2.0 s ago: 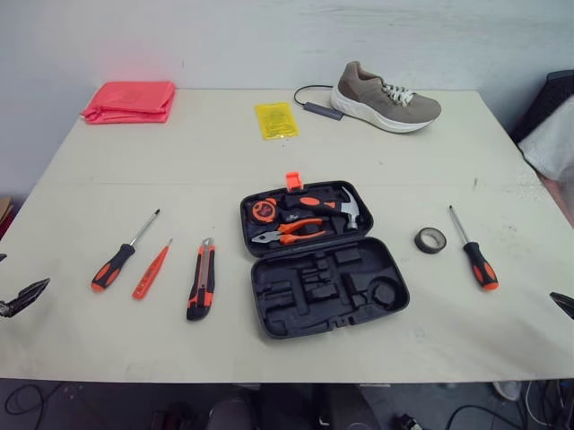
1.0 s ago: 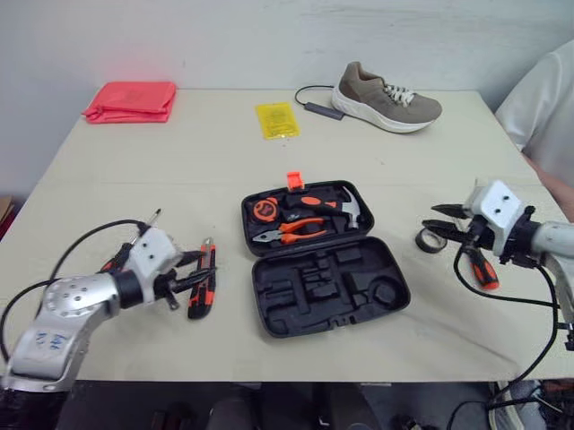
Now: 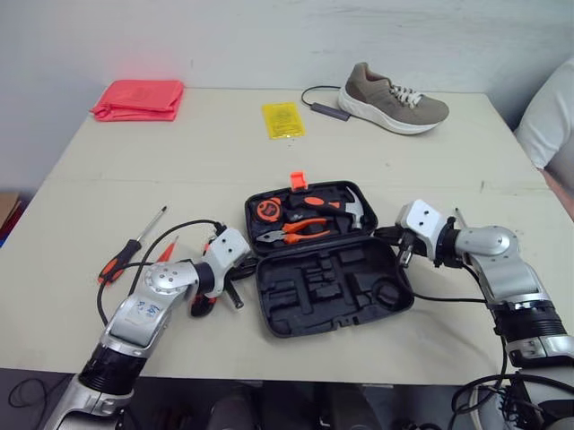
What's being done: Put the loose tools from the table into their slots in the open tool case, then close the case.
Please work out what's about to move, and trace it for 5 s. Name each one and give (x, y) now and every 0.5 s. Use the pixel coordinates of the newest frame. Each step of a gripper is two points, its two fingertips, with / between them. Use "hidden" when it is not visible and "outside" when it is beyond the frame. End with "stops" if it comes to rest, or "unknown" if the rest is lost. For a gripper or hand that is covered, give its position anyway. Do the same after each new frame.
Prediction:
black tool case: (327, 260) (329, 272) (326, 280) (329, 284) (327, 286) (326, 286) (325, 286) (325, 286) stops
black and orange screwdriver: (128, 250) (135, 246) (133, 247) (134, 247) (127, 251) (126, 252) (125, 253) (126, 252) (134, 245) (171, 226) (230, 250)
left gripper: (262, 259)/(264, 262) (269, 255)/(270, 260) (266, 258)/(268, 262) (206, 247)/(214, 261) (76, 238)/(120, 267) (0, 273)/(12, 294) (63, 237)/(95, 255) (90, 251)/(112, 264) (118, 255)/(132, 265) (154, 231)/(166, 245) (212, 251)/(218, 263)
right gripper: (373, 235)/(375, 230) (383, 264)/(385, 260) (382, 275)/(384, 271) (437, 283)/(443, 268) (512, 314)/(551, 278) (530, 314)/(572, 282) (434, 281)/(466, 231) (401, 294)/(427, 238) (377, 305)/(398, 245) (387, 308)/(406, 251) (388, 309)/(408, 254)

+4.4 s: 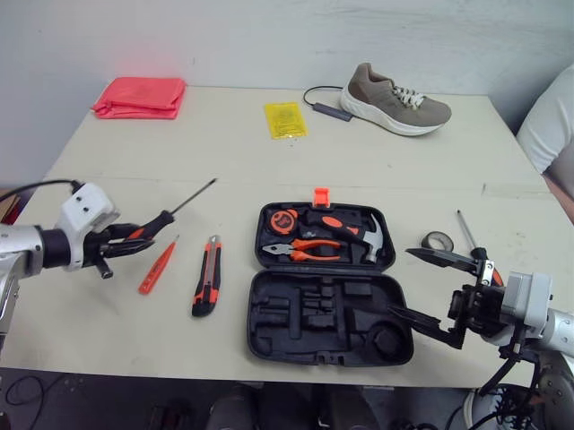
black and orange screwdriver: (160, 221) (218, 245) (276, 269) (313, 283) (313, 278) (313, 274) (315, 274) (318, 276) (321, 280) (318, 280) (315, 279)
black and orange flathead screwdriver: (483, 260) (484, 260) (485, 260) (488, 262) (491, 264) (493, 265) (493, 265) (495, 267) (495, 271) (493, 270) (491, 267)
orange voltage tester pen: (159, 267) (159, 266) (160, 266) (163, 263) (166, 261) (167, 261) (168, 261) (171, 261) (176, 263) (174, 264) (170, 264)
orange and black utility knife: (208, 277) (208, 276) (209, 275) (211, 274) (214, 272) (215, 272) (216, 272) (218, 273) (222, 276) (220, 277) (217, 277)
left gripper: (143, 228)/(155, 242) (200, 247)/(208, 260) (258, 266)/(260, 278) (294, 278)/(293, 289) (303, 272)/(303, 281) (313, 268)/(313, 274) (321, 269)/(320, 273) (325, 274)/(324, 278) (329, 278)/(328, 282) (254, 272)/(264, 281) (160, 264)/(183, 278)
right gripper: (387, 308)/(405, 251) (388, 309)/(408, 253) (389, 310)/(410, 256) (388, 306)/(409, 251) (384, 302)/(405, 247) (385, 305)/(407, 252) (394, 314)/(417, 264) (404, 331)/(428, 283) (412, 341)/(435, 293) outside outside

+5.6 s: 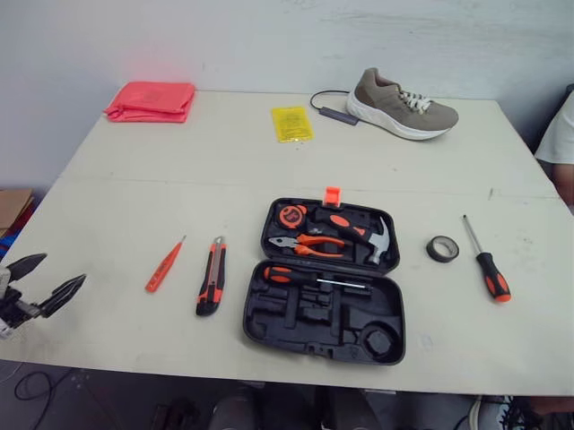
black and orange flathead screwdriver: (489, 264) (484, 261) (486, 260) (485, 259) (498, 260) (390, 236) (345, 294) stops
left gripper: (47, 254)/(86, 275) (205, 225)/(219, 270) (273, 235)/(278, 288) (284, 242)/(285, 300) (286, 243)/(284, 304) (266, 239)/(261, 297) (249, 249)/(247, 305) stops
right gripper: outside (500, 282)/(509, 278) (482, 291)/(511, 283) (478, 282)/(503, 275) (490, 280)/(509, 274) (404, 260)/(415, 240) (370, 303)/(375, 288) (370, 303)/(376, 287) (375, 309)/(384, 285) (382, 319)/(397, 282) (350, 285)/(350, 260)

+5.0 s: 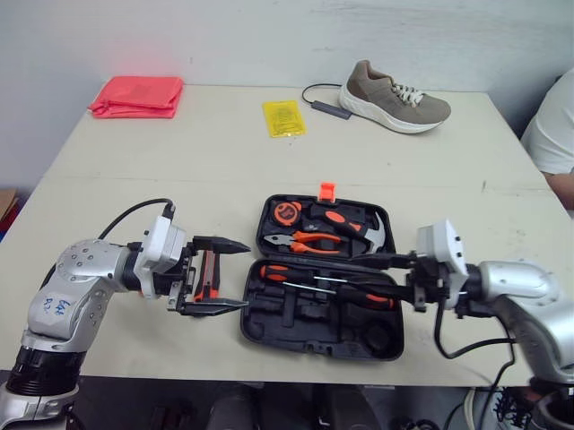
orange voltage tester pen: (158, 266) (158, 266) (158, 267) (158, 267) (159, 266) (159, 266) (157, 268) (159, 266) (163, 262) (208, 270) (265, 281)
left gripper: (251, 249)/(249, 304) (253, 247)/(251, 301) (252, 249)/(251, 302) (243, 248)/(244, 301) (142, 253)/(159, 291) (53, 264)/(89, 287) (102, 246)/(137, 267) (131, 264)/(166, 278) (149, 268)/(166, 274) (195, 271)/(202, 279) (249, 276)/(249, 287)
right gripper: (350, 285)/(350, 260) (329, 292)/(330, 287) (326, 293)/(327, 287) (334, 287)/(334, 279) (422, 296)/(435, 268) (494, 304)/(526, 265) (448, 282)/(476, 235) (380, 299)/(397, 241) (361, 307)/(375, 247) (366, 313)/(380, 254) (373, 319)/(388, 262)

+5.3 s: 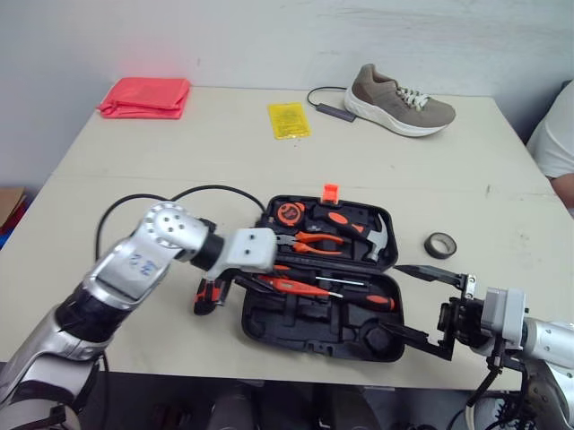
orange voltage tester pen: (299, 288) (293, 292) (292, 293) (291, 294) (290, 296) stops
left gripper: (281, 279)/(277, 292) (280, 285)/(277, 297) (279, 286)/(277, 299) (279, 286)/(276, 300) (280, 286)/(274, 303) (286, 290)/(282, 301) (291, 294)/(290, 298) (295, 294)/(293, 298) (302, 295)/(300, 299) (202, 291)/(215, 300) (102, 286)/(130, 300)
right gripper: (378, 323)/(393, 267) (384, 329)/(401, 274) (384, 329)/(401, 274) (382, 327)/(400, 272) (381, 325)/(399, 271) (382, 327)/(401, 272) (383, 328)/(402, 273) (384, 329)/(404, 276) (385, 329)/(404, 276) (432, 334)/(458, 287) (479, 339)/(512, 299)

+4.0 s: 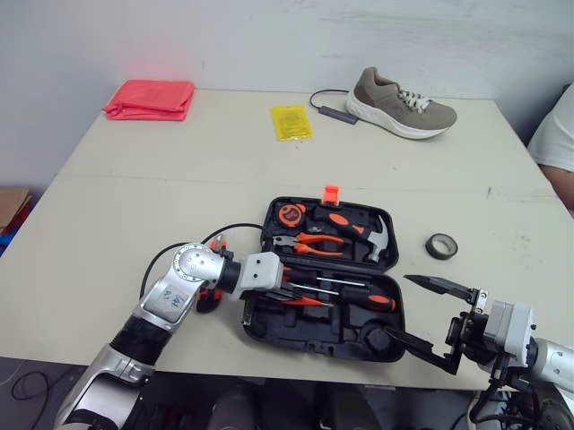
orange and black utility knife: (212, 273) (210, 274) (209, 276) (208, 277) (206, 278) (211, 276) (216, 269) (223, 255) (231, 240) (291, 313) (303, 328)
left gripper: (302, 295)/(300, 299) (202, 291)/(215, 300) (102, 286)/(130, 300) (2, 282)/(46, 301) (94, 261)/(133, 281) (176, 265)/(214, 278) (203, 267)/(234, 277) (212, 252)/(233, 268) (222, 237)/(231, 260) (276, 302)/(273, 328) (287, 316)/(282, 338)
right gripper: (385, 329)/(404, 276) (432, 334)/(458, 287) (479, 339)/(512, 299) (526, 344)/(566, 310) (456, 320)/(485, 276) (391, 315)/(411, 262) (386, 320)/(403, 265) (388, 319)/(405, 264) (390, 318)/(407, 263) (402, 345)/(418, 288) (405, 363)/(419, 304)

